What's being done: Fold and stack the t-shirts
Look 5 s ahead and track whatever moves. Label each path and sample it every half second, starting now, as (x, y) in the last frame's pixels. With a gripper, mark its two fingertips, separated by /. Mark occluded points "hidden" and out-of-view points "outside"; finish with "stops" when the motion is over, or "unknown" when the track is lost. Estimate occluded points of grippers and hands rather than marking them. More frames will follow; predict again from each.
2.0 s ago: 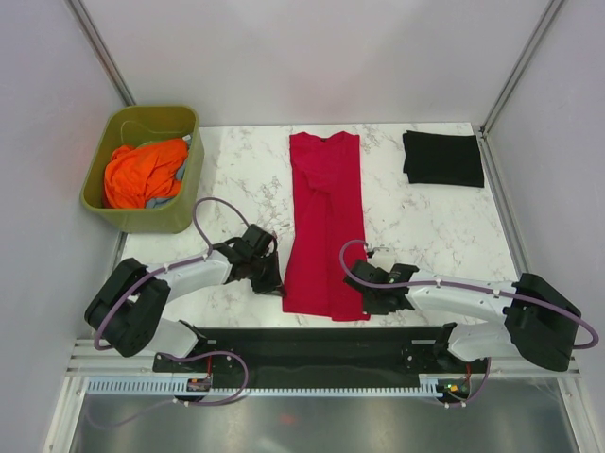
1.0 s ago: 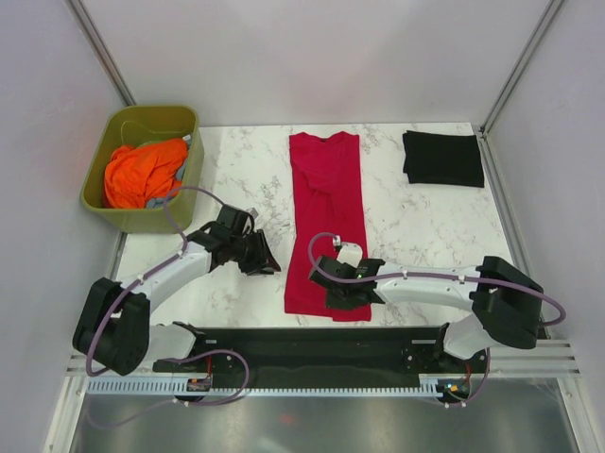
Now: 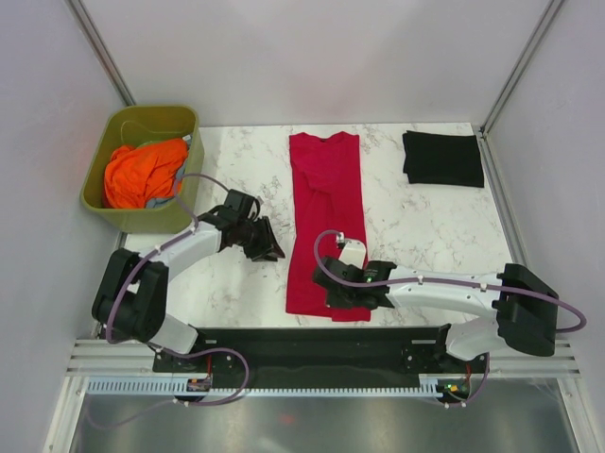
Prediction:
robot's left gripper: (277, 258)/(283, 255) (286, 232)/(291, 230) (293, 232)/(297, 230) (298, 228)/(298, 228) (283, 234)/(291, 232) (295, 280)/(299, 280) (298, 296)/(302, 296) (295, 294)/(295, 294) (292, 298)/(301, 297) (298, 301)/(300, 301) (283, 303)/(291, 302)
robot's right gripper: (330, 300)/(330, 300) (346, 303)/(346, 303) (349, 304)/(349, 304) (350, 303)/(350, 303) (346, 304)/(346, 304) (344, 303)/(344, 303) (343, 305)/(343, 305) (341, 305)/(341, 305) stops

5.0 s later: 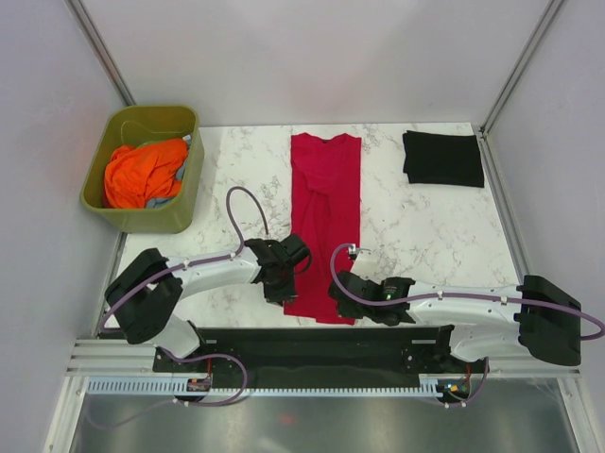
robot's left gripper: (283, 303)/(291, 302) (291, 297)/(298, 297) (298, 298)/(298, 298) (298, 297)/(298, 297) (298, 298)/(298, 298) (297, 301)/(297, 301) (298, 294)/(298, 294) (278, 276)/(280, 276) (267, 289)/(273, 287) (288, 317)/(288, 317) (293, 310)/(293, 310)
robot's right gripper: (338, 306)/(338, 306) (338, 306)/(338, 306) (340, 308)/(340, 308) (339, 308)/(339, 308) (338, 308)/(338, 308) (338, 308)/(338, 308) (337, 307)/(337, 307) (301, 290)/(301, 290) (291, 275)/(291, 275) (293, 271)/(293, 271) (303, 282)/(303, 282)

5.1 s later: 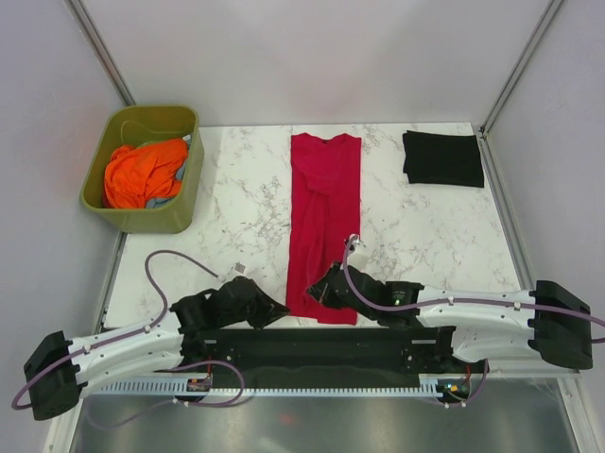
robot's left gripper: (288, 309)/(288, 309) (290, 303)/(292, 301) (288, 285)/(294, 283) (292, 303)/(296, 302) (286, 305)/(290, 305) (287, 308)/(295, 306) (305, 301)/(309, 300) (313, 305)/(313, 305) (305, 307)/(305, 307) stops
robot's right gripper: (309, 290)/(309, 290) (330, 307)/(330, 307) (343, 299)/(348, 300) (353, 304)/(360, 305) (360, 314)/(360, 314) (365, 316)/(365, 316) (360, 312)/(362, 313) stops

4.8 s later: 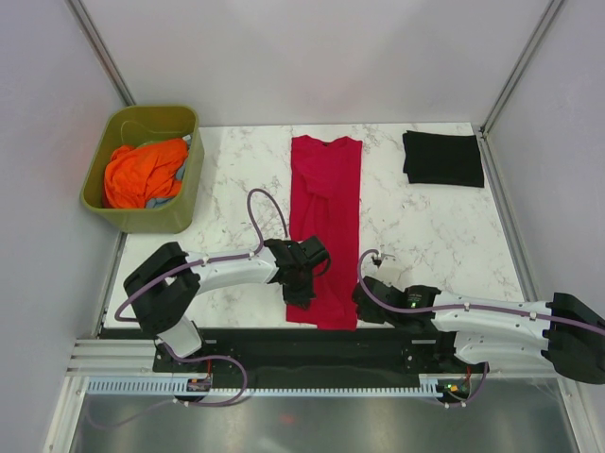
robot's left gripper: (307, 307)/(307, 307) (306, 305)/(306, 305) (298, 311)/(298, 311) (291, 311)/(291, 311) (288, 311)/(288, 311) (285, 312)/(285, 312) (283, 311)/(283, 311) (275, 314)/(282, 314) (272, 314)/(279, 313) (274, 316)/(283, 315) (271, 320)/(281, 318)
robot's right gripper: (357, 310)/(361, 310) (356, 311)/(360, 311) (352, 312)/(357, 313) (353, 314)/(355, 314) (353, 313)/(354, 314) (353, 313)/(353, 313) (353, 314)/(353, 314) (354, 314)/(354, 314) (354, 314)/(354, 314) (355, 314)/(360, 315) (351, 326)/(362, 328)

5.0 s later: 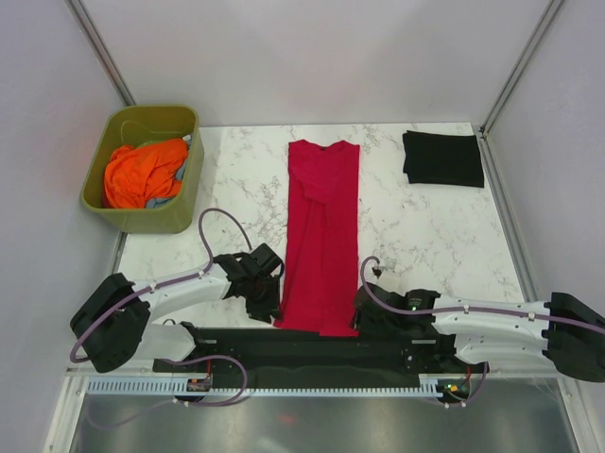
red t-shirt: (321, 239) (321, 239) (322, 239) (323, 225) (323, 206) (321, 199) (320, 196) (321, 196) (321, 196) (318, 206) (317, 212)
robot's left gripper: (271, 320)/(281, 319) (279, 321)/(279, 321) (281, 320)/(281, 320) (294, 290)/(294, 290) (301, 224)/(301, 224) (295, 189)/(295, 189) (285, 185)/(290, 183) (277, 204)/(284, 202) (279, 242)/(288, 239) (285, 255)/(285, 255) (275, 264)/(283, 261)
robot's right gripper: (351, 326)/(362, 328) (352, 330)/(362, 332) (353, 328)/(353, 328) (344, 297)/(344, 297) (349, 235)/(349, 235) (352, 210)/(352, 210) (343, 188)/(349, 190) (353, 221)/(360, 223) (350, 252)/(358, 254) (358, 263)/(358, 263) (362, 265)/(368, 267)

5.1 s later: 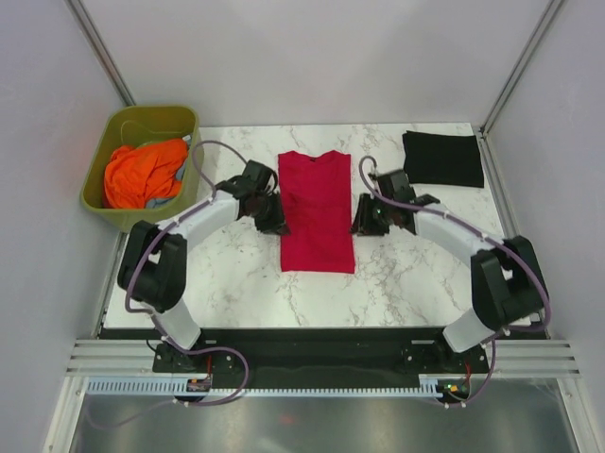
red t-shirt: (317, 212) (317, 212) (317, 211) (317, 210) (317, 210) (317, 210) (317, 210) (317, 210) (317, 219) (318, 224) (318, 211)
robot's left gripper: (287, 233)/(289, 233) (285, 209)/(289, 208) (287, 207)/(291, 206) (283, 204)/(293, 201) (278, 232)/(291, 229) (278, 278)/(290, 273) (282, 271)/(285, 270) (282, 268)/(282, 268) (287, 280)/(287, 280) (287, 271)/(287, 271) (288, 197)/(288, 197)
robot's right gripper: (351, 232)/(358, 234) (340, 210)/(348, 209) (346, 211)/(349, 211) (349, 208)/(349, 208) (356, 231)/(368, 234) (356, 263)/(369, 270) (347, 265)/(358, 271) (355, 269)/(355, 269) (359, 275)/(359, 275) (366, 268)/(366, 268) (356, 194)/(356, 194)

